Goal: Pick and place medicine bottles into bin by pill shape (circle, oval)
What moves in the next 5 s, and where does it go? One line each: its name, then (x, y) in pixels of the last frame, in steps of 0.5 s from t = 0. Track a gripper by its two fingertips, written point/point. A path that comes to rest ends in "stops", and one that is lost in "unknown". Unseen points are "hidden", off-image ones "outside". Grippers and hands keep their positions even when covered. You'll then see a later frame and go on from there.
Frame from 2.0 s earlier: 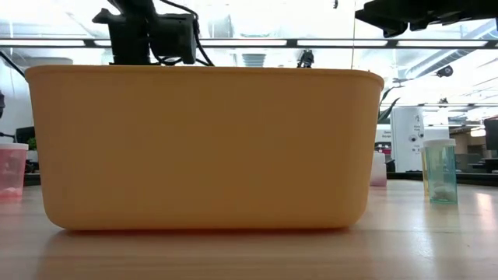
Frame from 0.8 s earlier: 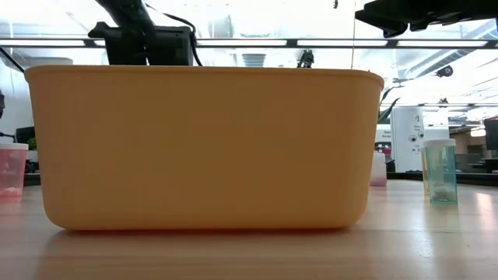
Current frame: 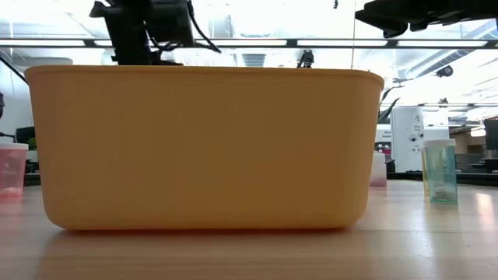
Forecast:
yellow translucent pill bottle: (433, 170) (433, 170) (433, 170) (433, 170) (433, 170) (433, 170) (433, 170) (433, 170) (431, 170) (420, 148) (378, 98)
robot's left gripper: (153, 125)/(160, 127) (185, 86)/(191, 85) (219, 50)/(223, 46) (220, 50)/(223, 46) (218, 44)/(220, 40) (217, 43)/(220, 39) (217, 43)/(220, 39) (217, 43)/(220, 39) (217, 43)/(220, 39) (215, 35)/(217, 31) (199, 35)/(201, 30)
robot's right gripper: (363, 8)/(355, 15) (362, 2)/(355, 13) (361, 14)/(354, 32) (370, 37)/(366, 57) (404, 81)/(412, 92) (429, 115)/(436, 118) (426, 137)/(435, 138) (428, 163)/(435, 159) (429, 163)/(433, 161) (421, 143)/(425, 144) (375, 86)/(379, 92)

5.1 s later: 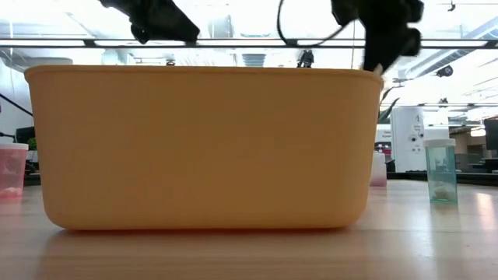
yellow translucent pill bottle: (369, 86) (313, 54) (258, 33) (225, 47) hidden hidden hidden hidden hidden hidden hidden
robot's left gripper: (198, 35)/(200, 28) (185, 28)/(186, 21) (181, 27)/(182, 20) (181, 25)/(182, 17) (181, 26)/(182, 17) (181, 26)/(182, 17) (181, 26)/(182, 17) (181, 26)/(182, 17) (182, 26)/(182, 17) (182, 19)/(182, 9) (191, 20)/(191, 9)
robot's right gripper: (364, 75)/(368, 82) (313, 47)/(317, 56) (262, 14)/(265, 27) (229, 39)/(229, 49) (219, 96)/(216, 99) (220, 129)/(216, 129) (222, 139)/(216, 137) (223, 117)/(215, 118) (253, 49)/(242, 57) (266, 23)/(254, 33) outside

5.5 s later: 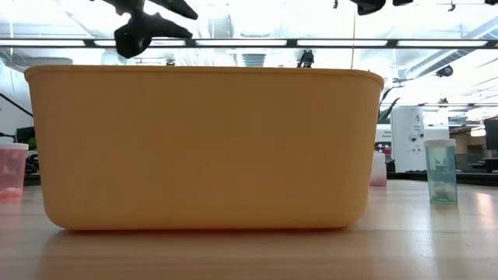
pink translucent pill bottle: (10, 170) (10, 170) (10, 170) (10, 170) (10, 170) (11, 164) (53, 103) (134, 30) (173, 37) (171, 79) hidden
robot's left gripper: (193, 30)/(197, 15) (124, 67)/(133, 59) (65, 87)/(79, 83) (17, 126)/(35, 128) (8, 145)/(25, 146) (6, 145)/(14, 146) (39, 84)/(46, 78) (141, 8)/outside (167, 16)/(161, 1) (166, 62)/(158, 53) (155, 97)/(145, 92)

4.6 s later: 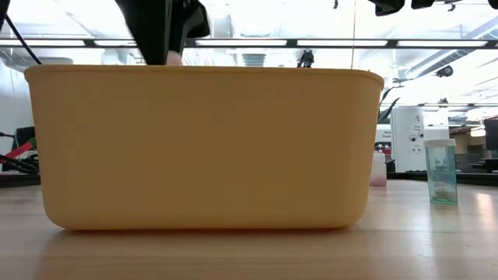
robot's left gripper: (165, 70)/(157, 62) (153, 100)/(143, 96) (146, 130)/(135, 130) (148, 135)/(136, 136) (154, 130)/(135, 132) (162, 88)/(143, 82) (195, 13)/(185, 4) outside outside outside outside
robot's right gripper: outside outside outside outside outside outside outside/(344, 1) (344, 19)/(345, 31) (356, 65)/(362, 73) (364, 106)/(374, 110) (370, 146)/(380, 144)

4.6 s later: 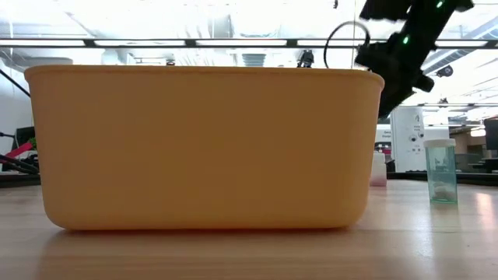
robot's left gripper: outside outside outside outside outside (202, 2)/outside (205, 16)/(203, 11) (220, 34)/(221, 26) (245, 57)/(248, 49) (269, 73)/(272, 63) (268, 77)/(272, 69)
robot's right gripper: (366, 117)/(376, 119) (369, 148)/(379, 146) (366, 147)/(374, 146) (363, 154)/(378, 154) (368, 164)/(380, 163) (369, 160)/(376, 160) (328, 124)/(334, 127) (297, 74)/(300, 82) (281, 63)/(283, 72) (277, 72)/(279, 80) (277, 69)/(279, 77)

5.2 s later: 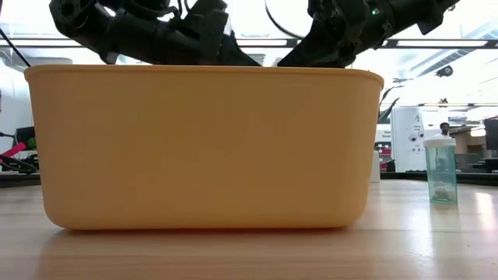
white bottle with pink pills: hidden (263, 67) (262, 63) (259, 40) (253, 15) (251, 11) (251, 12) (250, 18) (250, 27) (256, 57) (258, 67)
robot's left gripper: (264, 80)/(270, 74) (265, 79)/(271, 73) (267, 77)/(271, 73) (262, 43)/(264, 36) (260, 26)/(261, 17) (260, 22)/(260, 12) (260, 23)/(260, 13) (259, 27)/(260, 16) (257, 37)/(259, 18) (248, 43)/(248, 25) (255, 50)/(260, 35)
robot's right gripper: (276, 66)/(278, 74) (271, 52)/(272, 61) (269, 48)/(271, 60) (282, 15)/(280, 37) outside/(261, 22) (248, 5)/(252, 25) (248, 9)/(252, 25) (249, 15)/(251, 25) (249, 21)/(251, 30) (253, 47)/(256, 54) (257, 65)/(260, 70)

